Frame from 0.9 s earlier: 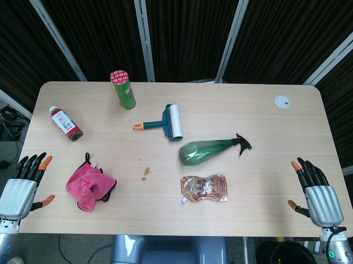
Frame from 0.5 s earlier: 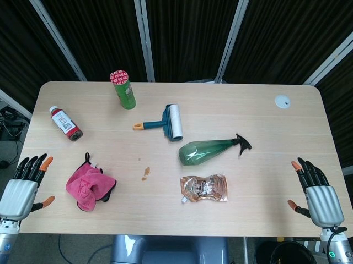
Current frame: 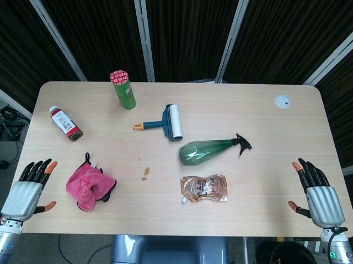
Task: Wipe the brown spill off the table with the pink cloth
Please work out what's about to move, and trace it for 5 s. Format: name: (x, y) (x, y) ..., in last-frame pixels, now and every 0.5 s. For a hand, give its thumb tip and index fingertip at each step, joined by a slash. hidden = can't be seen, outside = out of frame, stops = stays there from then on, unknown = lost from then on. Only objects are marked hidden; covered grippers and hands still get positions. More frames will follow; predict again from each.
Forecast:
pink cloth with black trim: (90, 185) (90, 185) (98, 183) (117, 170) (159, 170) (157, 182) (138, 172) (111, 156) (138, 163) (153, 172) (137, 162)
left robot hand: (56, 202)/(57, 162) (72, 204)/(78, 168) (91, 198)/(95, 172) (108, 177)/(112, 158) (148, 177)/(154, 160) (151, 185)/(157, 170) (131, 176)/(135, 161) (103, 161)/(108, 145) (143, 174)/(149, 160) (160, 184)/(167, 170) (133, 169)/(138, 154)

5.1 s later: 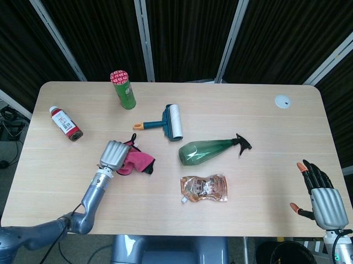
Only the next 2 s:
pink cloth with black trim: (133, 159) (122, 142) (111, 146) (106, 153) (104, 156)
left robot hand: (126, 165)/(131, 149) (111, 148)/(114, 131) (103, 152)/(105, 131) (89, 160)/(92, 128) (73, 174)/(72, 136)

